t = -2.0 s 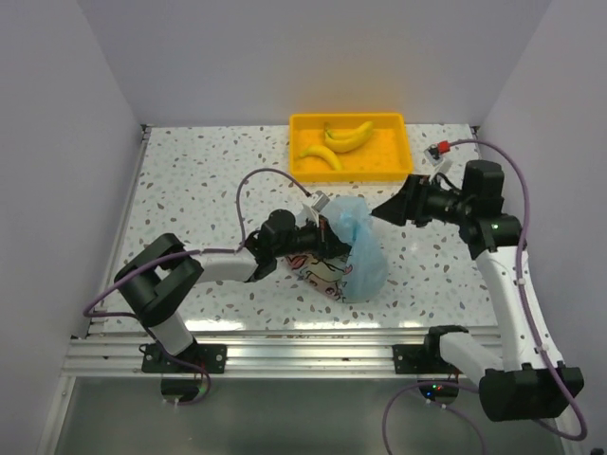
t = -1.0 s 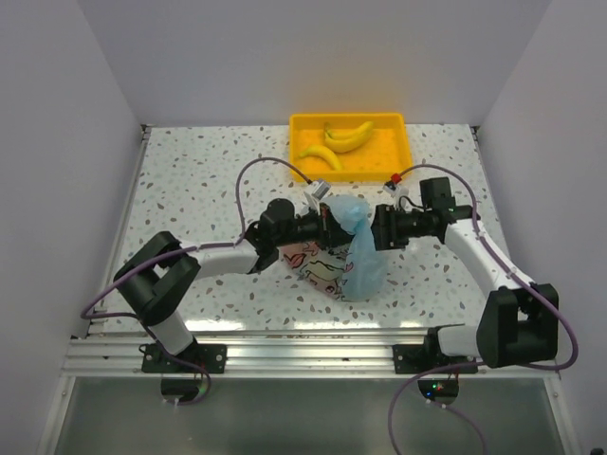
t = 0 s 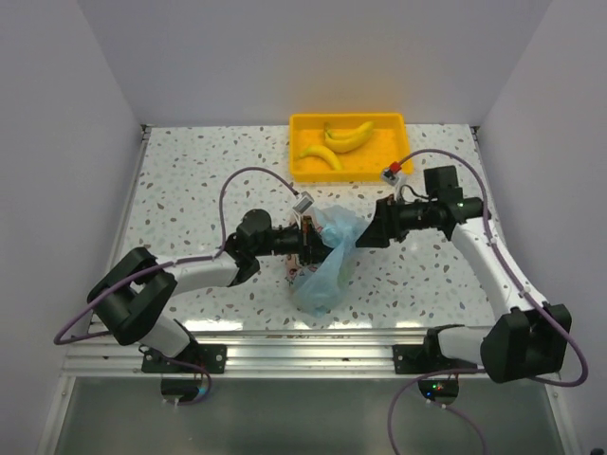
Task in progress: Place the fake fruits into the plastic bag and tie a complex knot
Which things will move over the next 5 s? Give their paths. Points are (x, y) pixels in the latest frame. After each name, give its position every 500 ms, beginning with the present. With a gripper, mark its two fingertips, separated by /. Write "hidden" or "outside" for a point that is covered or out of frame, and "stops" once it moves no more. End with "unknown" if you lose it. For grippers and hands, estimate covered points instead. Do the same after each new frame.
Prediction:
light blue plastic bag with fake fruits: (325, 261) (325, 261) (323, 264) (319, 268) (317, 270) (317, 267) (322, 265) (321, 266) (318, 267) stops
robot's left gripper: (343, 255)/(343, 255) (345, 254)/(345, 254) (345, 254)/(345, 254) (348, 256)/(348, 256) (348, 246)/(348, 246) (347, 231)/(347, 231) (341, 236)/(341, 236) (343, 240)/(343, 240) (343, 244)/(343, 244) (352, 252)/(352, 252) (352, 240)/(352, 240)
robot's right gripper: (356, 244)/(365, 237) (361, 246)/(364, 244) (348, 244)/(354, 240) (333, 253)/(341, 248) (324, 249)/(331, 245) (327, 259)/(334, 253) (350, 235)/(358, 226) (354, 238)/(357, 236) (338, 255)/(345, 244) (326, 258)/(334, 249) (316, 244)/(323, 237)

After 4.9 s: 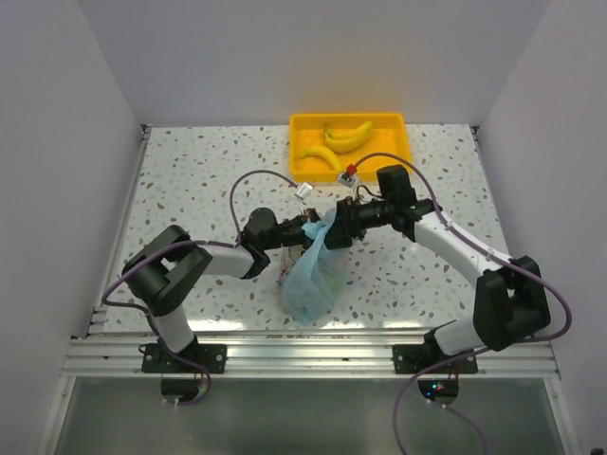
robot's left gripper: (352, 243)/(352, 243) (347, 225)/(347, 225) (347, 250)/(347, 250) (351, 249)/(351, 249) (355, 242)/(355, 242) (356, 240)/(356, 240) (353, 233)/(353, 233) (358, 241)/(358, 241) stops
robot's right gripper: (317, 247)/(324, 240) (307, 231)/(312, 222) (311, 254)/(317, 243) (327, 250)/(339, 234) (349, 252)/(357, 244) (323, 252)/(331, 244) (315, 245)/(327, 238) (336, 257)/(350, 240) (360, 248)/(370, 237) (353, 242)/(362, 234) (349, 248)/(360, 238)

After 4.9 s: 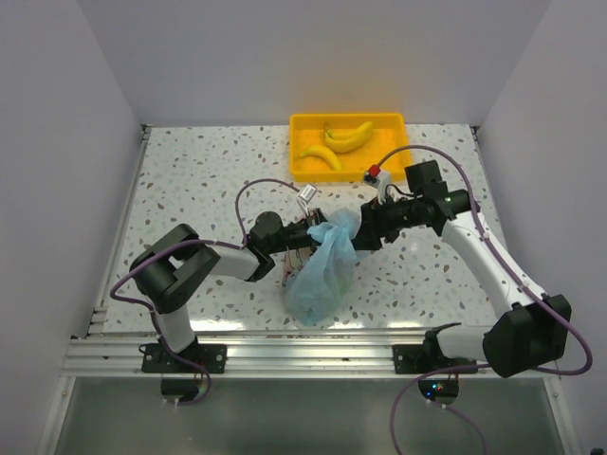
robot's left gripper: (356, 244)/(358, 243) (355, 244)/(357, 243) (355, 240)/(356, 240) (348, 243)/(349, 243) (347, 243)/(348, 242) (350, 244)/(351, 243) (338, 247)/(340, 248) (314, 238)/(318, 241) (291, 210)/(295, 229) (307, 232)/(306, 257) (309, 238)/(309, 238)
robot's right gripper: (351, 247)/(361, 238) (346, 248)/(351, 243) (347, 252)/(349, 249) (356, 245)/(356, 245) (350, 248)/(358, 238) (341, 245)/(344, 241) (346, 244)/(347, 243) (353, 246)/(354, 245) stops

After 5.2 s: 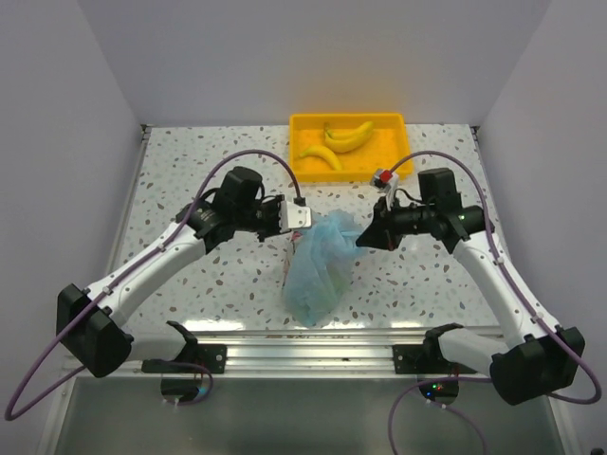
light blue plastic bag with fake fruits: (321, 266) (326, 254) (329, 249) (328, 250) (328, 250) (328, 251) (328, 251) (329, 250) (328, 250) (329, 250) (330, 245)
robot's left gripper: (293, 225)/(293, 225) (284, 208)/(284, 208) (271, 225)/(271, 225) (274, 229)/(274, 229) (276, 232)/(277, 233) (275, 220)/(282, 230) (279, 213)/(283, 228) (285, 221)/(287, 237) (282, 215)/(282, 217) (292, 212)/(293, 216) (284, 211)/(284, 211)
robot's right gripper: (357, 242)/(357, 241) (373, 223)/(373, 223) (383, 231)/(384, 231) (377, 229)/(384, 224) (367, 234)/(373, 229) (370, 230)/(370, 230) (369, 231)/(369, 230) (370, 233)/(370, 233) (370, 235)/(370, 235) (369, 236)/(369, 236) (382, 227)/(383, 227)

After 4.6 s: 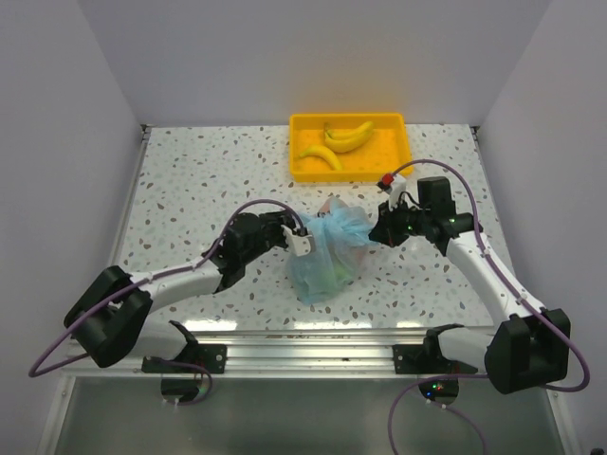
light blue plastic bag with fake fruits: (329, 249) (330, 243) (329, 240) (329, 239) (329, 239) (329, 240) (330, 241) (331, 240) (335, 235) (331, 227) (323, 222)
robot's left gripper: (292, 210)/(292, 211) (283, 214)/(283, 214) (270, 217)/(270, 217) (267, 215)/(267, 215) (268, 217)/(268, 218) (274, 208)/(276, 217) (279, 203)/(281, 214) (288, 205)/(290, 217) (288, 206)/(288, 206) (269, 197)/(269, 197) (259, 195)/(259, 195)
robot's right gripper: (369, 236)/(370, 236) (388, 221)/(388, 221) (395, 227)/(395, 227) (400, 228)/(400, 228) (393, 237)/(394, 237) (396, 239)/(396, 239) (397, 240)/(397, 240) (397, 242)/(397, 241) (405, 231)/(405, 231) (403, 222)/(403, 222) (403, 217)/(403, 217)

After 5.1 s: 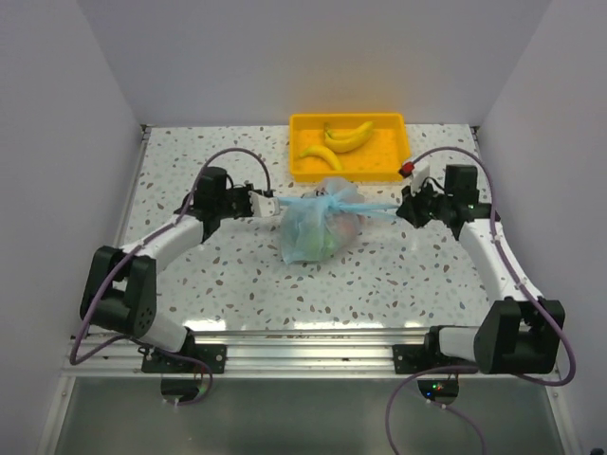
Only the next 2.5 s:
light blue plastic bag with fake fruits: (322, 221) (310, 222) (306, 232) (301, 240) (300, 247) (300, 250)
robot's left gripper: (256, 195)/(256, 195) (271, 176)/(271, 176) (310, 185)/(310, 185) (305, 226)/(305, 226) (287, 199)/(299, 212) (243, 192)/(263, 214)
robot's right gripper: (401, 212)/(401, 212) (365, 179)/(365, 179) (317, 186)/(317, 186) (313, 213)/(313, 213) (318, 223)/(331, 209) (354, 260)/(369, 230)

